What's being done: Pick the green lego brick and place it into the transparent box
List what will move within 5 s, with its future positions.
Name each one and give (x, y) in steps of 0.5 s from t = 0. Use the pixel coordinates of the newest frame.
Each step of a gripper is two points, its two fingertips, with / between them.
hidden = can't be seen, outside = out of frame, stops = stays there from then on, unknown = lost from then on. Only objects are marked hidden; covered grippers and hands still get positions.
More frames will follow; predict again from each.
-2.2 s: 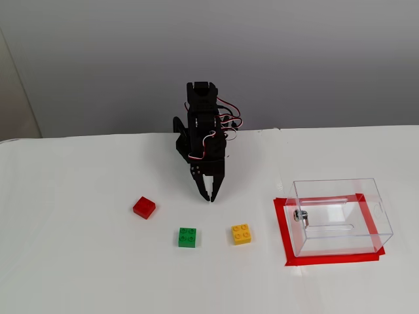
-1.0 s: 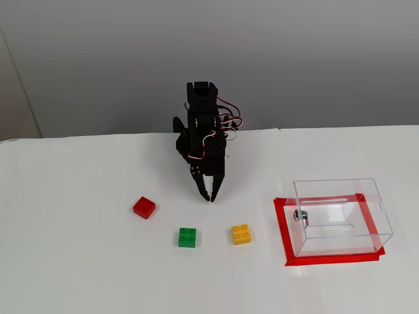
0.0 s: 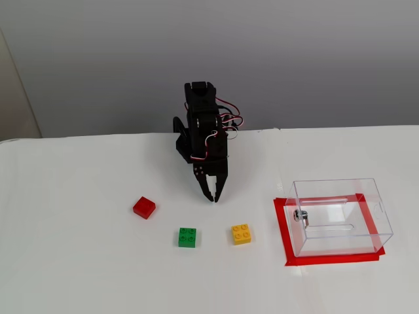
black robot gripper: (213, 201)/(216, 202) (214, 200)/(218, 200) (208, 197)/(212, 197) (194, 209)/(198, 210) (187, 222)/(191, 224) (166, 228)/(192, 229) (163, 233)/(198, 232) (165, 237)/(205, 234) (165, 239)/(203, 236) (167, 240)/(202, 236) (181, 240)/(202, 236)

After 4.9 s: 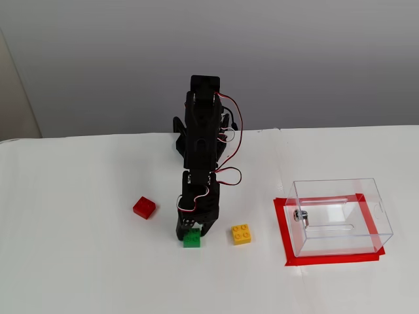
green lego brick: (192, 238) (194, 237) (192, 225) (206, 210) (257, 208) (310, 205) (339, 199) (345, 211) (343, 231) stops
black robot gripper: (181, 240)/(202, 236) (182, 239)/(202, 236) (179, 228)/(202, 226) (192, 214)/(216, 212) (244, 215)/(264, 206) (297, 215)/(312, 201) (328, 210)/(338, 194) (336, 211)/(345, 193) (335, 208)/(343, 194) (324, 195)/(328, 193) (284, 185)/(288, 184)

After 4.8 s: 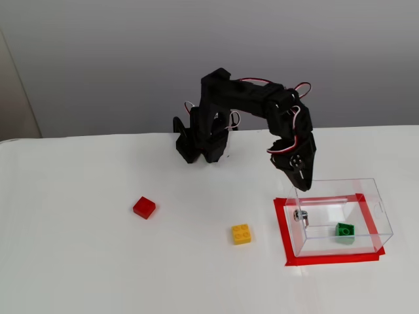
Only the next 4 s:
black robot gripper: (304, 191)/(308, 189) (254, 176)/(258, 176) (221, 166)/(226, 167) (214, 184)/(218, 184) (211, 201)/(214, 203) (208, 200)/(212, 201) stops

